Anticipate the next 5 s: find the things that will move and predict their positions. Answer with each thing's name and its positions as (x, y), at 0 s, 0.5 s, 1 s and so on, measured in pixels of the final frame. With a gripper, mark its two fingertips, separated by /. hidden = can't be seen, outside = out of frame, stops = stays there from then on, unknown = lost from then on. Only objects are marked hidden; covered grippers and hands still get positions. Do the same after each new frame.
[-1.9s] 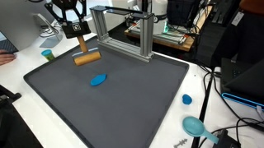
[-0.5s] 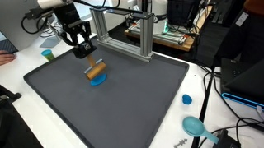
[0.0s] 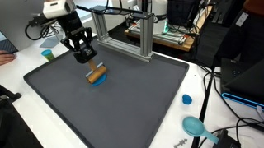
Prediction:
wooden roller with black mount: (93, 67) (93, 68) (94, 68) (94, 68) (94, 69) (94, 69) (95, 70) stops
gripper: (84, 57)/(90, 52) (84, 59)/(91, 54) (85, 59)/(91, 54) (84, 59)/(91, 54) (85, 60)/(91, 55) (85, 60)/(91, 55) (87, 60)/(93, 55) (92, 61)/(98, 57) (83, 50)/(90, 46) (81, 42)/(89, 38) (88, 57)/(95, 52)

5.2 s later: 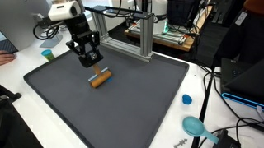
wooden roller with black mount: (97, 71) (95, 69) (95, 69) (95, 69) (98, 72) (97, 70) (94, 67) (95, 67) (91, 59) (97, 39) (107, 23)
gripper: (89, 61)/(96, 56) (87, 60)/(95, 55) (86, 59)/(94, 55) (86, 60)/(93, 55) (87, 61)/(93, 56) (96, 67)/(102, 61) (85, 58)/(92, 53) (86, 58)/(92, 54) (82, 50)/(89, 46) (75, 27)/(86, 24) outside

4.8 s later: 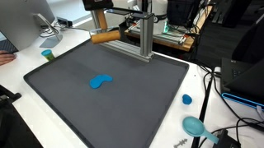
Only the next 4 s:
wooden roller with black mount: (103, 25) (114, 20) (116, 20) (122, 15) (124, 16) (127, 18) (130, 21) (132, 21) (132, 23)
gripper: (91, 1)/outside outside outside outside outside (122, 1)/(129, 2) (125, 4)/(132, 6) (127, 3)/(134, 4) outside

